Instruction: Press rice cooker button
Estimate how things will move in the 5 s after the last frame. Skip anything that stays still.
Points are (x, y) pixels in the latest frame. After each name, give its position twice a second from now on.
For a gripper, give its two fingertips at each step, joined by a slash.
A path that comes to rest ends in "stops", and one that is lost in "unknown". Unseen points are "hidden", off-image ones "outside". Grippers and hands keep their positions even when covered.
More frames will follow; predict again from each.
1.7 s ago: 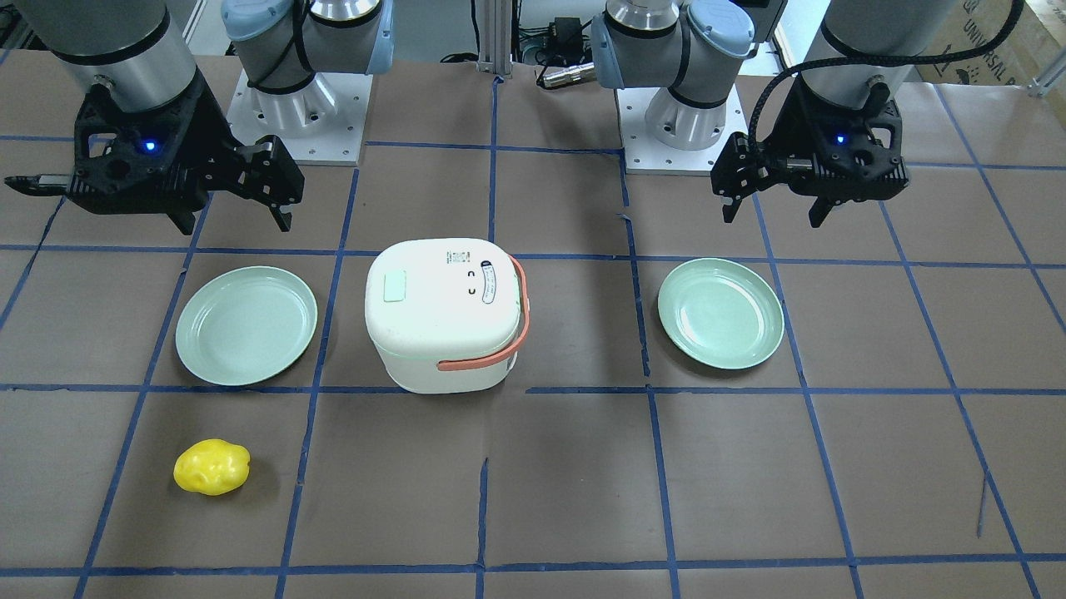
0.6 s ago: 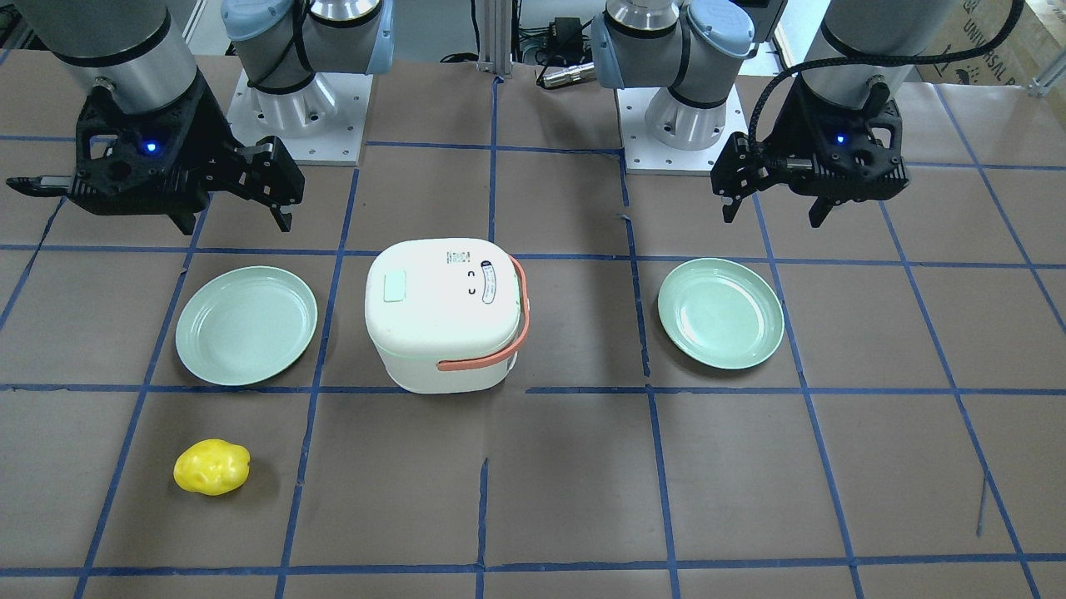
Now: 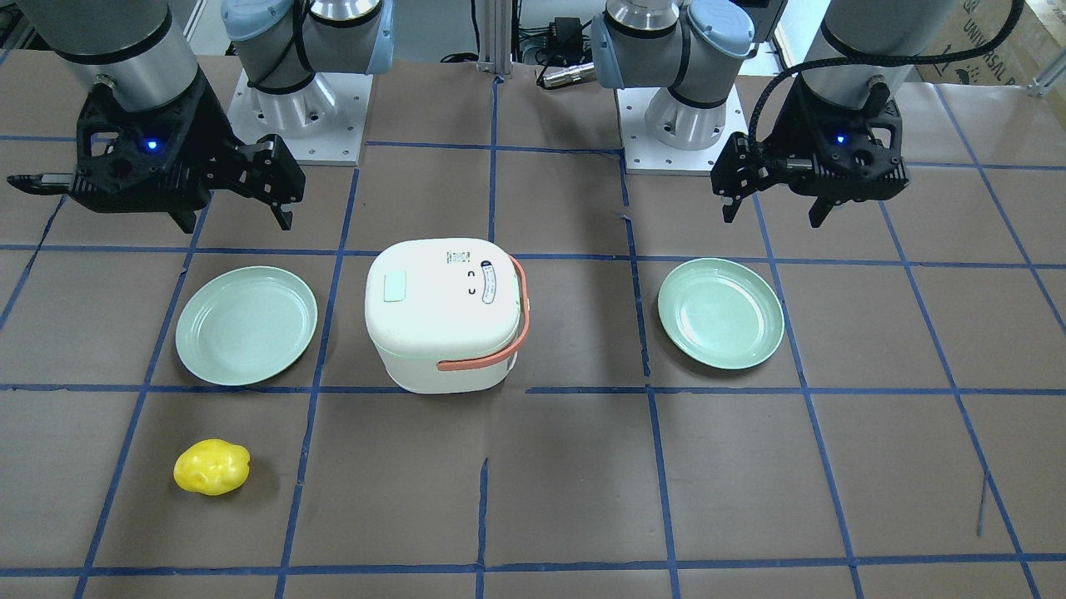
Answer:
robot's right gripper: (284, 224)/(194, 229) (285, 223)/(194, 228) (285, 224)/(194, 228) (283, 223)/(214, 228) (315, 219)/(303, 220) (367, 232)/(365, 232) (396, 261)/(395, 261) (394, 273)/(393, 273) (392, 278)/(392, 278) (394, 285)/(393, 285) (395, 287)/(394, 287)

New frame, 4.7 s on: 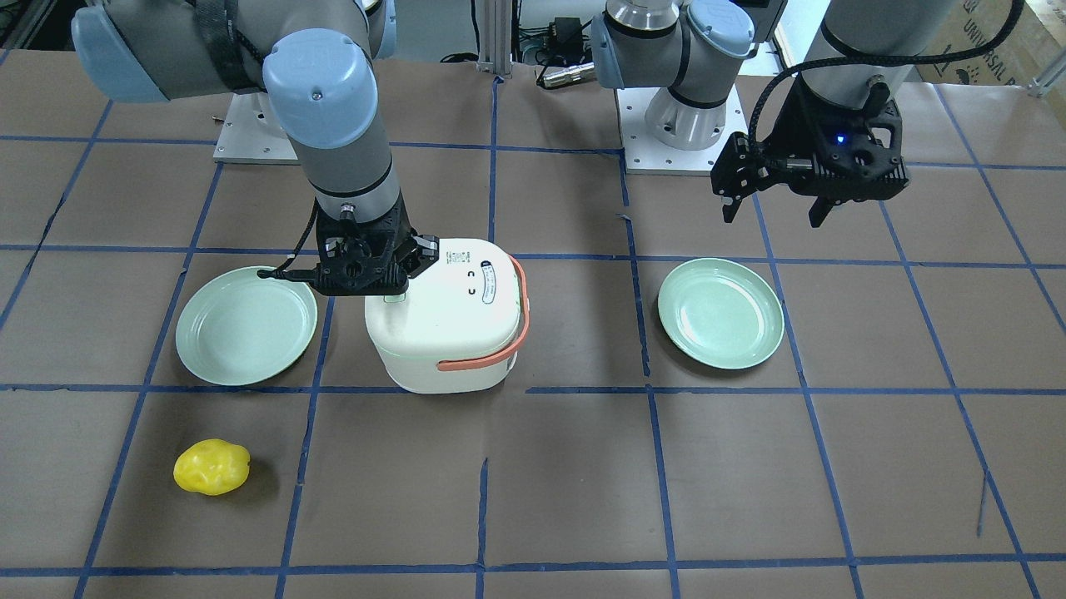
white rice cooker lid: (443, 293) (443, 293) (443, 293) (443, 290) (444, 286) (445, 282) (476, 265) (506, 250) stops
robot's right gripper: (394, 286)/(393, 286) (395, 288)/(394, 288) (396, 288)/(394, 288) (397, 290)/(395, 290) (398, 289)/(391, 290) (391, 279)/(372, 279) (361, 257)/(320, 257) (265, 214)/(213, 215) (247, 197)/(166, 199) (266, 211)/(175, 211) (278, 228)/(187, 227)

